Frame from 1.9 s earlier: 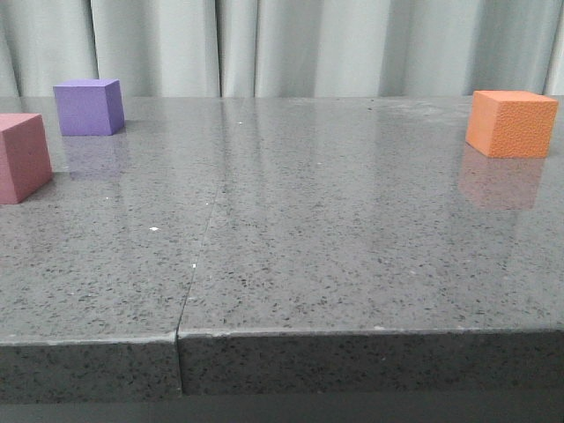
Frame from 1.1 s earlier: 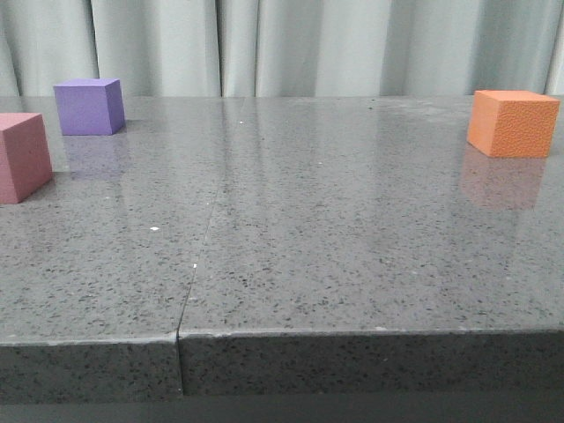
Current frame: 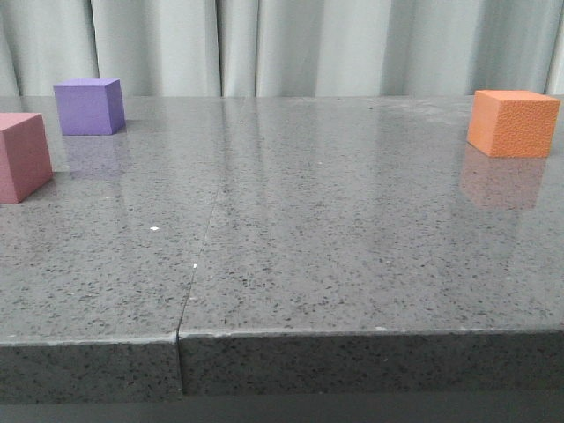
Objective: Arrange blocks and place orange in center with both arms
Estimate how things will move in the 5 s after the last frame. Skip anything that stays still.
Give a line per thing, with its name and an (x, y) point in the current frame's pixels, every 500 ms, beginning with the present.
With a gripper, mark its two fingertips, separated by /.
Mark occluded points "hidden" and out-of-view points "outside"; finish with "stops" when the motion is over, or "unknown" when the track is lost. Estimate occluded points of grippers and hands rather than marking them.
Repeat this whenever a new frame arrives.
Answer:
orange block: (513, 123) (513, 123) (513, 123) (513, 123) (509, 122) (474, 86) (354, 93) (286, 111) (269, 125) (265, 128) (265, 128)
right gripper: outside outside (499, 63)/(562, 61) (487, 107)/(558, 102) (478, 122)/(548, 117) (443, 83)/(511, 79) (322, 90)/(386, 93) (254, 106)/(317, 117) (236, 107)/(307, 126) (236, 54)/(308, 77) outside

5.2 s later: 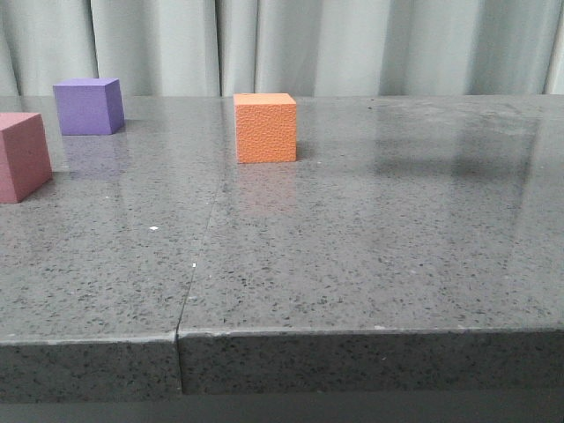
orange block: (265, 128) (265, 128) (265, 128) (265, 128) (265, 128) (265, 128) (265, 128) (265, 128) (265, 128) (265, 126) (243, 106)
left gripper: outside outside outside outside outside outside outside (228, 24)/(223, 18) (278, 101)/(268, 92) (270, 134)/(263, 120) (249, 110)/(236, 98)

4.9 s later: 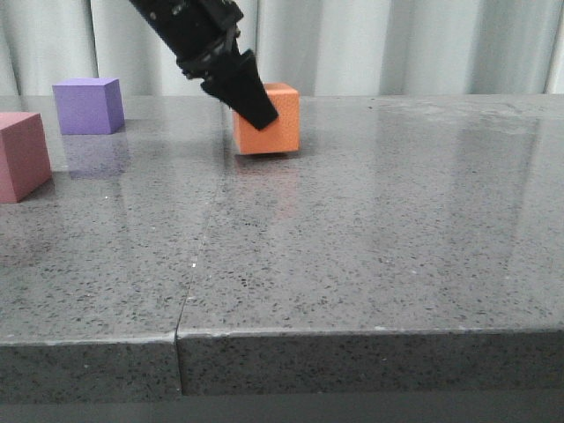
orange block: (266, 119) (152, 56) (68, 48) (48, 104) (52, 121) stops
left gripper: (269, 123)/(263, 109) (169, 61)/(128, 53) (95, 54)/(32, 50) (81, 109)/(12, 105) (90, 123)/(18, 119) outside outside outside outside outside outside

